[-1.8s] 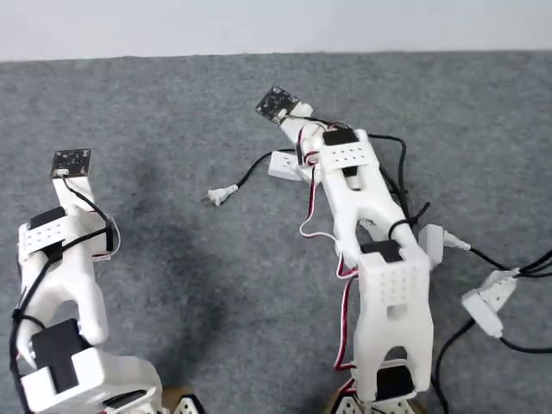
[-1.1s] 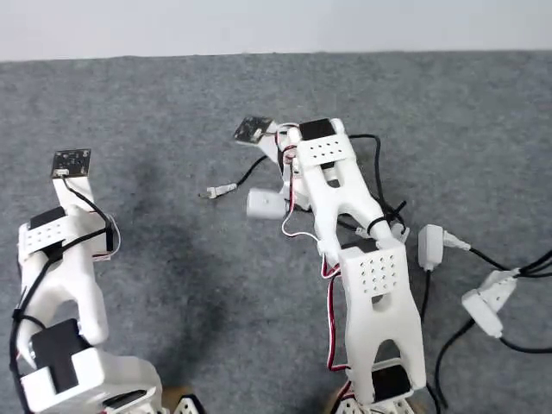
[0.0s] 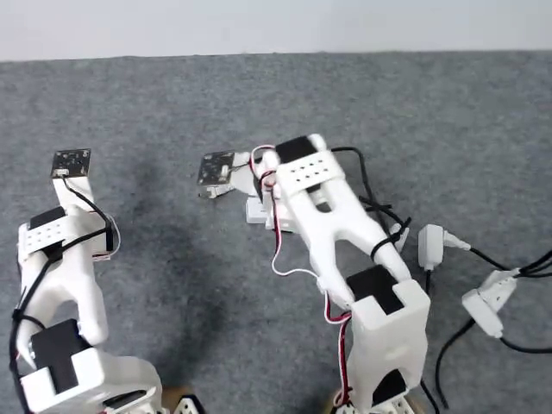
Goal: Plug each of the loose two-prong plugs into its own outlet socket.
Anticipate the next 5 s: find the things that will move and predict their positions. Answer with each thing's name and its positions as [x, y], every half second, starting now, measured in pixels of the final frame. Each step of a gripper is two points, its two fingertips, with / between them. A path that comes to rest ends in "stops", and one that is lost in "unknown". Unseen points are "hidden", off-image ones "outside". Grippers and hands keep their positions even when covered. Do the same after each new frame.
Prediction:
white outlet socket with straight black cord: [267, 212] [265, 215] [260, 221] [240, 241] hidden [253, 233] [259, 234] [261, 235] [261, 235] [261, 235] hidden
white two-prong plug with black cord: [220, 191] [220, 191] [220, 191] [220, 191] [220, 191] [220, 191] [220, 191] [220, 191] [220, 191] [208, 203] [208, 209]
right gripper: [271, 228]/[273, 198] [269, 229]/[270, 203] [262, 235]/[265, 211] [229, 253]/[247, 235] [195, 247]/[216, 235] [227, 242]/[252, 232] [244, 224]/[273, 215] [241, 198]/[268, 197] [226, 183]/[250, 188] [217, 187]/[233, 190] [207, 192]/[229, 187]

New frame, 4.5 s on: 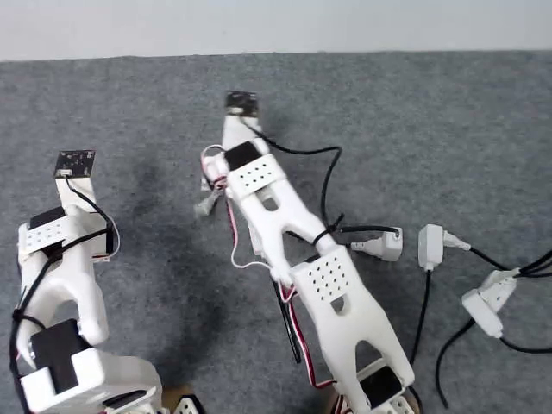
white two-prong plug with black cord: [208, 203] [208, 209] [208, 207] [209, 207] [211, 208] [212, 209] [217, 225] [221, 254] [224, 260] [222, 251] [233, 251]
left gripper: [93, 241]/[107, 240] [93, 241]/[107, 240] [93, 241]/[107, 240] [93, 241]/[107, 240] [93, 241]/[107, 240] [93, 241]/[107, 240] [93, 241]/[107, 240] [93, 241]/[107, 240] [93, 241]/[107, 240] [101, 241]/[115, 242] [127, 235]/[139, 240]
right gripper: [217, 187]/[233, 190] [207, 192]/[229, 187] [197, 202]/[224, 200] [198, 203]/[225, 201] [201, 204]/[225, 203] [205, 206]/[222, 205] [209, 222]/[224, 219] [212, 250]/[226, 244] [213, 255]/[227, 249] [212, 248]/[225, 240] [225, 252]/[237, 243]

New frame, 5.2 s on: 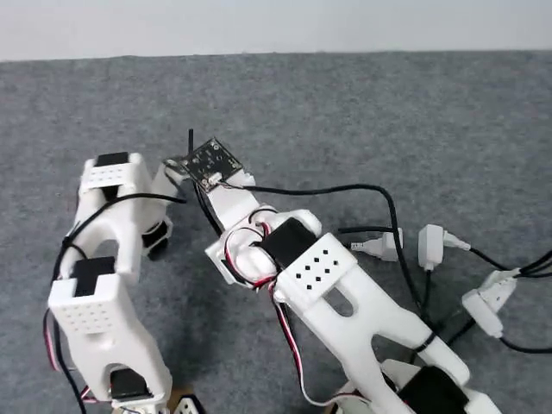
white two-prong plug with black cord: [239, 253] [235, 252] [233, 254] [230, 275] [249, 245] hidden hidden hidden hidden [257, 226] [257, 226]
left gripper: [139, 231]/[150, 239] [149, 249]/[159, 258] [153, 274]/[162, 284] [147, 286]/[156, 296] [144, 281]/[154, 290] stops
right gripper: [231, 255]/[243, 246] [228, 255]/[240, 245] [228, 256]/[240, 247] [224, 278]/[235, 267] [243, 247]/[256, 239] [248, 239]/[260, 230] [250, 237]/[261, 227] [252, 234]/[261, 223] [251, 230]/[261, 219] [251, 230]/[263, 221] [250, 227]/[265, 224]

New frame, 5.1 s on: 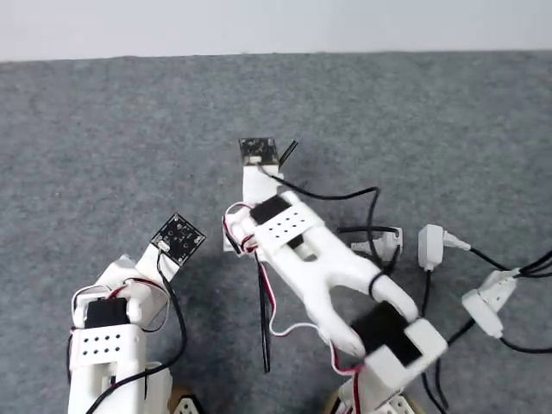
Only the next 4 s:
white outlet socket with straight black cord: [260, 240] hidden hidden hidden hidden [459, 278] stops
white two-prong plug with black cord: [257, 226] hidden hidden hidden [469, 256] stops
joined white plug and socket with black cords: [382, 245] [390, 250] [398, 255] [401, 269] [398, 279] stops
joined white plug and socket with black cords: [489, 303] hidden hidden hidden hidden [497, 317] stops
left gripper: [143, 282]/[154, 291] [143, 282]/[154, 291] [143, 282]/[154, 291] [143, 282]/[154, 291] [129, 277]/[142, 282] [126, 293]/[140, 295] [123, 304]/[137, 303] stops
right gripper: [249, 227]/[265, 225] [325, 234]/[340, 235] [400, 240]/[415, 245] [457, 247]/[475, 254] [434, 259]/[455, 263] [404, 290]/[421, 290] [387, 315]/[402, 308] [376, 323]/[390, 314] [372, 312]/[385, 304]

